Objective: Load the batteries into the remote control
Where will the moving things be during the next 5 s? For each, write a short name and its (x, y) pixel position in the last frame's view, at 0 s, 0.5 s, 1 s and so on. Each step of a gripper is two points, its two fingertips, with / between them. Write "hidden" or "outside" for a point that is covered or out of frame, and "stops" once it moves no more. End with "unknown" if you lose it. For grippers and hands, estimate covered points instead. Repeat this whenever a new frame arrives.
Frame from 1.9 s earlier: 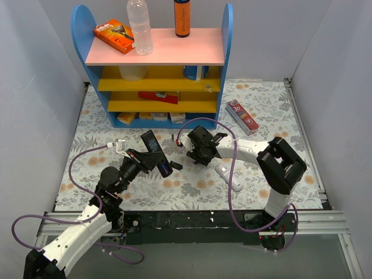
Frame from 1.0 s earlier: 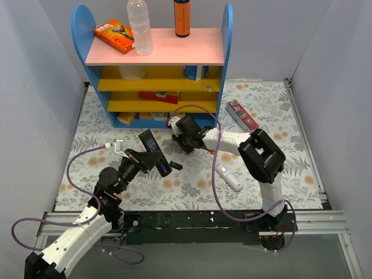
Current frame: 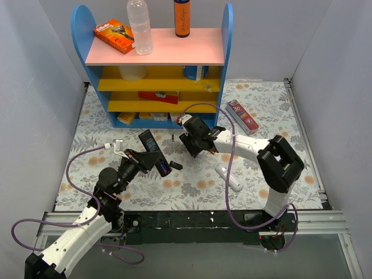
purple battery: hidden hidden hidden hidden (195, 152) (196, 153) (199, 157) (201, 162) hidden hidden hidden
robot's right gripper: (190, 151)/(198, 145) (193, 154)/(201, 153) (192, 154)/(198, 154) (192, 148)/(199, 148) (187, 147)/(190, 146) (187, 152)/(190, 151) (191, 156)/(194, 155) (193, 155)/(207, 156) (196, 159)/(205, 163) (195, 154)/(200, 156) (202, 160)/(202, 160)

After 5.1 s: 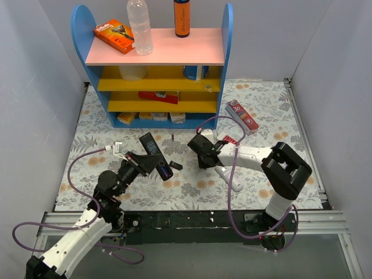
black remote control: (156, 156) (160, 159) (161, 159) (162, 157) (163, 155) stops
robot's right gripper: (204, 164)/(204, 164) (203, 172)/(208, 169) (204, 173)/(207, 171) (208, 177)/(208, 177) (187, 171)/(187, 171) (180, 168)/(180, 168) (176, 169)/(176, 169) (175, 168)/(175, 168) (175, 167)/(175, 166) (172, 168)/(176, 165) (165, 163)/(174, 154)

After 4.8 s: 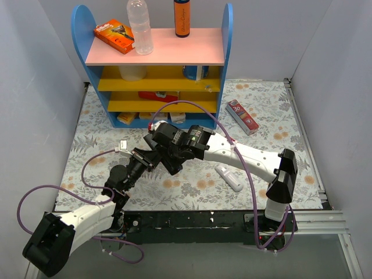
black remote control: (162, 153) (162, 153) (162, 156) (163, 158) (163, 159) (163, 159) (163, 159) (163, 160) (160, 161) (151, 161) (147, 161)
purple battery: hidden (173, 166) (173, 169) (174, 173) (174, 174) hidden hidden hidden (169, 173) (161, 172) (158, 171)
robot's left gripper: (165, 150)/(166, 149) (165, 150)/(165, 149) (167, 155)/(168, 154) (168, 156)/(168, 155) (168, 156)/(168, 155) (168, 156)/(168, 155) (168, 157)/(168, 156) (167, 157)/(167, 156) (165, 159)/(166, 158) (151, 158)/(152, 157) (149, 159)/(151, 157)
robot's right gripper: (170, 166)/(175, 161) (178, 166)/(184, 151) (182, 173)/(182, 165) (179, 177)/(178, 172) (177, 177)/(177, 173) (177, 178)/(176, 175) (174, 175)/(174, 175) (173, 174)/(173, 174) (170, 170)/(170, 164) (179, 169)/(182, 160) (182, 171)/(185, 163)

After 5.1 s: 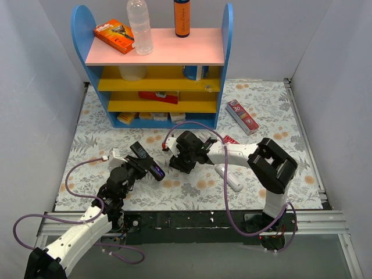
black remote control: (147, 161) (143, 159) (135, 155) (127, 150) (130, 151) (132, 151) stops
purple battery: (158, 171) (155, 169) (148, 165) (142, 161) (144, 162) (146, 163) stops
robot's left gripper: (149, 159)/(151, 158) (149, 158)/(150, 157) (143, 151)/(144, 150) (130, 147)/(131, 146) (130, 148)/(131, 147) (135, 148)/(136, 147) stops
robot's right gripper: (181, 170)/(184, 163) (185, 163)/(185, 163) (212, 153)/(212, 153) (207, 170)/(207, 162) (197, 173)/(200, 163) (197, 158)/(203, 153) (197, 167)/(203, 163) (198, 166)/(201, 163) (198, 167)/(201, 164) (205, 165)/(205, 165) (214, 158)/(214, 158)

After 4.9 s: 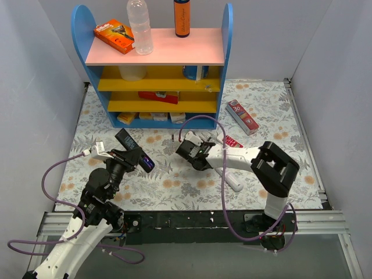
black remote control: (135, 151) (134, 152) (137, 152) (141, 152) (146, 154) (149, 156) (143, 152) (140, 152) (140, 152) (138, 150) (134, 150)
purple battery: (148, 163) (147, 164) (149, 165) (153, 165) (157, 167) (160, 169) (156, 166) (153, 166) (152, 165) (150, 164) (146, 164)
robot's left gripper: (138, 148)/(139, 147) (136, 149)/(138, 148) (139, 149)/(141, 149) (144, 149)/(146, 148) (150, 151)/(151, 151) (154, 154)/(156, 154) (147, 148)/(148, 148) (144, 149)/(146, 149) (144, 150)/(146, 150) (143, 147)/(144, 147) (137, 147)/(139, 147)
robot's right gripper: (215, 154)/(215, 154) (203, 159)/(209, 152) (199, 170)/(202, 165) (201, 170)/(201, 170) (197, 168)/(197, 168) (184, 165)/(184, 165) (170, 168)/(170, 168) (179, 177)/(180, 177) (183, 165)/(185, 162) (192, 170)/(195, 162) (196, 178)/(197, 168)

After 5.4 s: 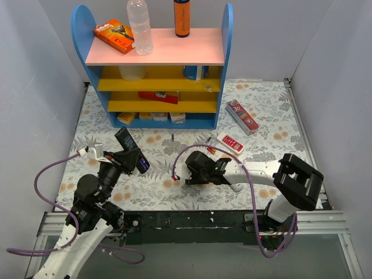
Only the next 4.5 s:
robot's right gripper: (198, 177)/(198, 168) (194, 178)/(194, 169) (190, 178)/(191, 168) (188, 178)/(190, 169) (182, 175)/(184, 172) (182, 168)/(182, 168) (173, 168)/(177, 161) (167, 165)/(172, 159) (169, 164)/(173, 159) (167, 158)/(170, 151)

